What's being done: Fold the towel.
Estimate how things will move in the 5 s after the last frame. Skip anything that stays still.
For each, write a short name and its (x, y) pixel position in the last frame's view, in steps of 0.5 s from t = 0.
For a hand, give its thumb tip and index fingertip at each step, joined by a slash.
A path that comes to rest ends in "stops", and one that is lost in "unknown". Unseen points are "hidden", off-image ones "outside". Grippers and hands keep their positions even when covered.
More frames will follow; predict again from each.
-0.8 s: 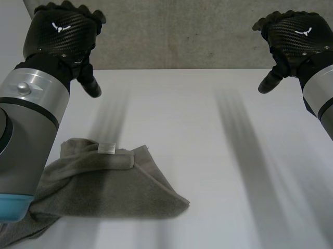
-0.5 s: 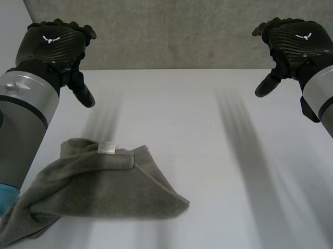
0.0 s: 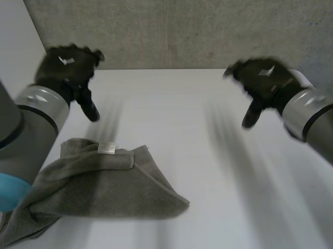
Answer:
gray towel: (93, 188) (93, 188) (132, 155) (171, 121) (171, 149) (170, 153) (170, 155) stops
left robot hand: (95, 118)/(102, 58) (108, 167)/(120, 140) (108, 140)/(117, 113) (107, 113)/(114, 86) (80, 149)/(85, 123) (78, 156)/(81, 122) (76, 164)/(86, 124) (71, 176)/(89, 133) (68, 183)/(78, 143) (67, 180)/(77, 146) (66, 177)/(76, 149)
right robot hand: (246, 125)/(225, 75) (183, 217)/(160, 178) (193, 181)/(171, 148) (203, 144)/(183, 118) (235, 168)/(208, 128) (250, 169)/(224, 133) (264, 182)/(239, 148) (269, 199)/(244, 165) (264, 190)/(242, 160) (264, 182)/(244, 155) (264, 177)/(245, 151)

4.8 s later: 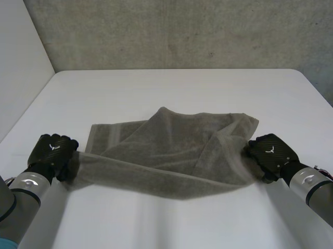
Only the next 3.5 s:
gray towel: (168, 155) (168, 155) (167, 155) (168, 145) (171, 120) (174, 91) (176, 58) (171, 102)
left robot hand: (66, 176)/(76, 148) (66, 177)/(76, 149) (66, 177)/(75, 150) (59, 162)/(68, 136) (44, 125)/(49, 101) (41, 79)/(45, 58) (59, 19)/(61, 1) (77, 105)/(82, 90)
right robot hand: (265, 179)/(246, 152) (262, 174)/(244, 150) (259, 169)/(242, 147) (257, 166)/(241, 146) outside outside outside (276, 96)/(263, 82)

